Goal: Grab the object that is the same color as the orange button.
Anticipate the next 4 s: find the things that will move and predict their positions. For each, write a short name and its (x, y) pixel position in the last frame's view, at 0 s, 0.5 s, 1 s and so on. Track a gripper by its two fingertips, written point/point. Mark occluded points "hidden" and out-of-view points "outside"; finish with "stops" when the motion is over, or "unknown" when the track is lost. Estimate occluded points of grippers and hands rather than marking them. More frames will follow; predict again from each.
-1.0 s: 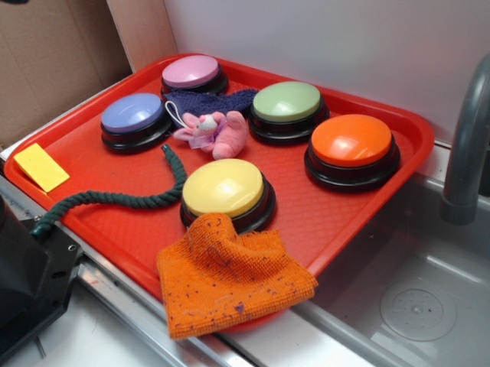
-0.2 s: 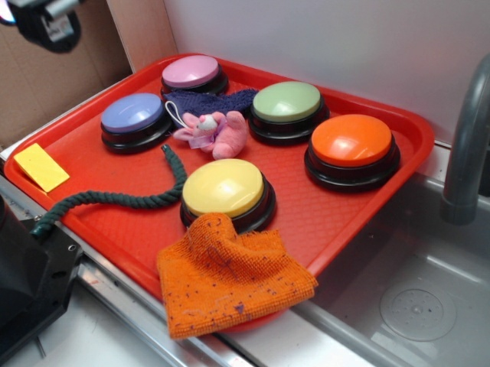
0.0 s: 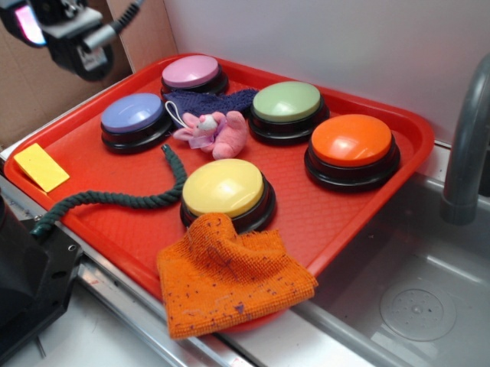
orange cloth: (230, 278) (230, 278) (230, 278) (229, 278) (228, 277) (224, 276) (211, 276) (152, 216) (86, 104)
robot's right gripper: (49, 52)/(90, 76) (97, 172)/(151, 197) (136, 255)/(183, 278) (154, 277)/(195, 303) (160, 284)/(188, 300) (163, 287)/(179, 296) (164, 285)/(176, 291) (113, 199)/(124, 206) (68, 56)/(79, 60)

